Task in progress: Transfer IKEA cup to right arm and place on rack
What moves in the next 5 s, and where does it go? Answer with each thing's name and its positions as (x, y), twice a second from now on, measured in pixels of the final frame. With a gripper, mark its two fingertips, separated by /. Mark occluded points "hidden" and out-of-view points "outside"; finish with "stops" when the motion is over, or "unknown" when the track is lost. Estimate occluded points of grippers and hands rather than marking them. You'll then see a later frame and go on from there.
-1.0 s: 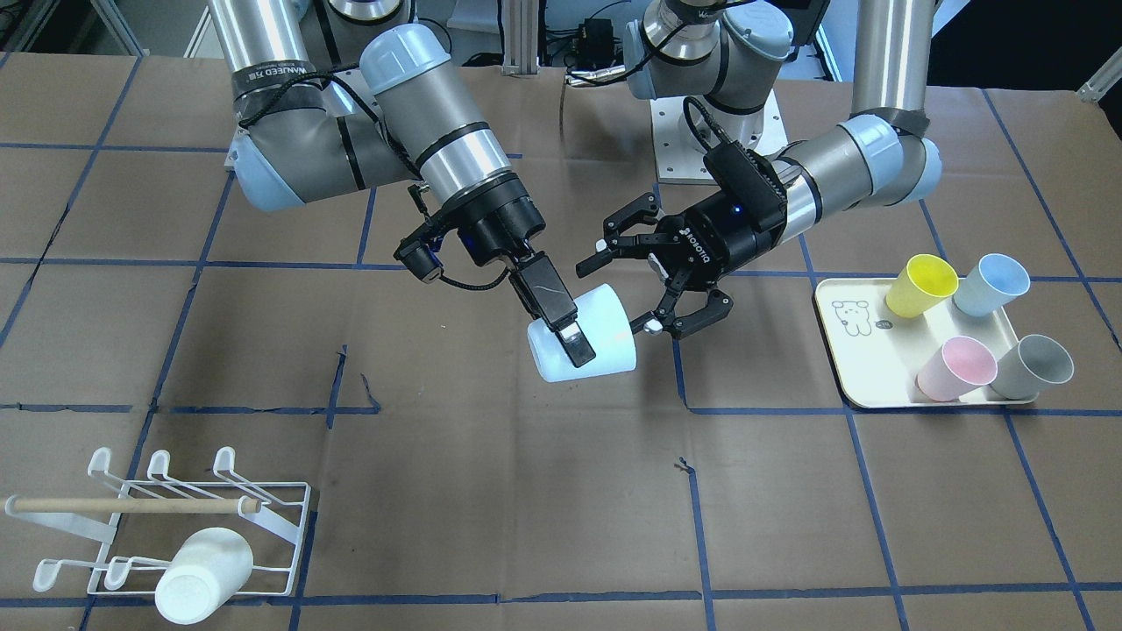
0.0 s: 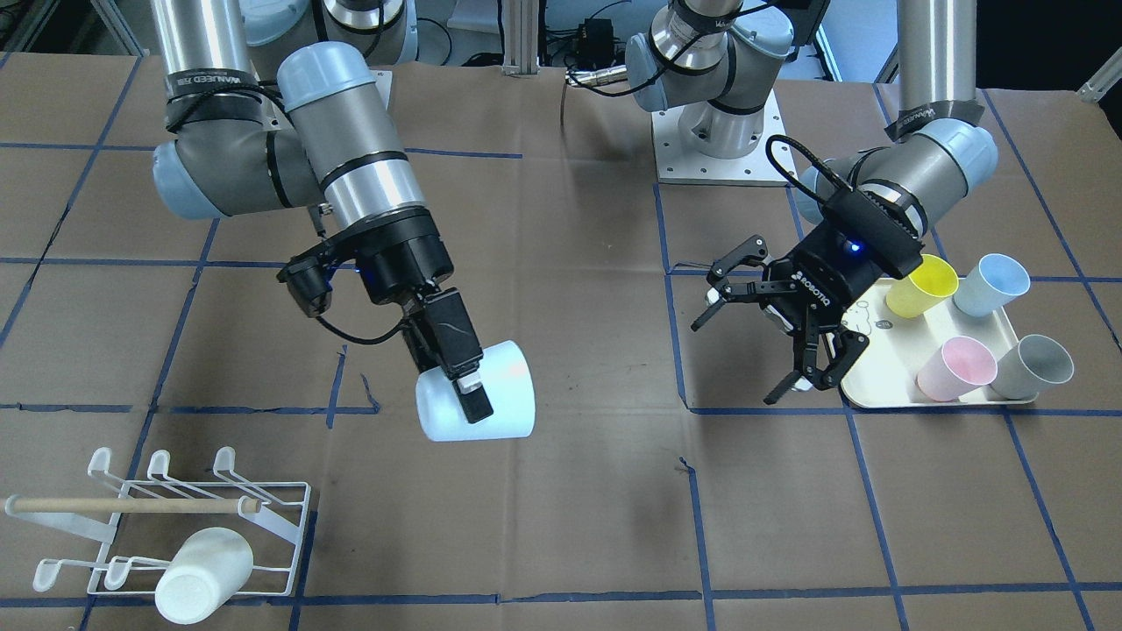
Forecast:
pale blue cup: (475, 393) (307, 456) (140, 520) (34, 567) (16, 591) (17, 592) (26, 584) (35, 576) (58, 580) (81, 585) (81, 583)
robot's left gripper: (762, 401)/(696, 334) (848, 480)/(765, 440) (847, 430)/(759, 411) (838, 317)/(753, 309) (831, 301)/(748, 295) (831, 299)/(747, 296) (814, 294)/(730, 289) stops
robot's right gripper: (479, 415)/(463, 417) (336, 466)/(291, 478) (127, 530)/(52, 537) (6, 621)/outside outside (40, 616)/outside (46, 601)/outside (49, 594)/outside (40, 587)/outside (14, 564)/outside (65, 480)/outside

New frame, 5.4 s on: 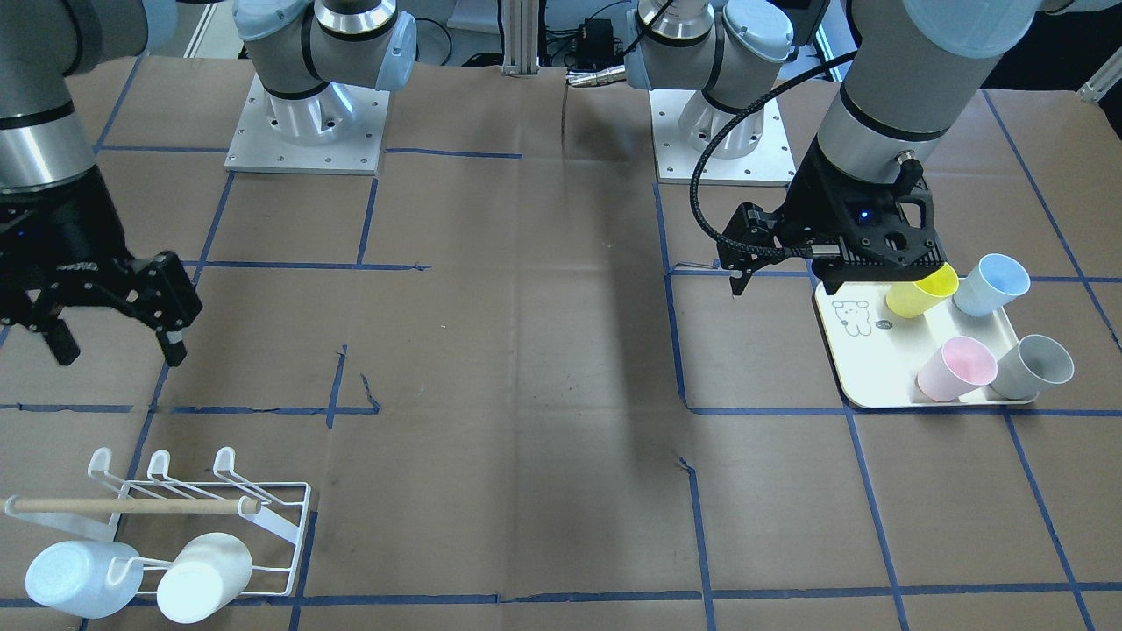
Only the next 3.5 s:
robot's right gripper: (170, 372)/(70, 372) (277, 273)/(188, 274) (342, 214)/(250, 218) (326, 207)/(235, 208) stops

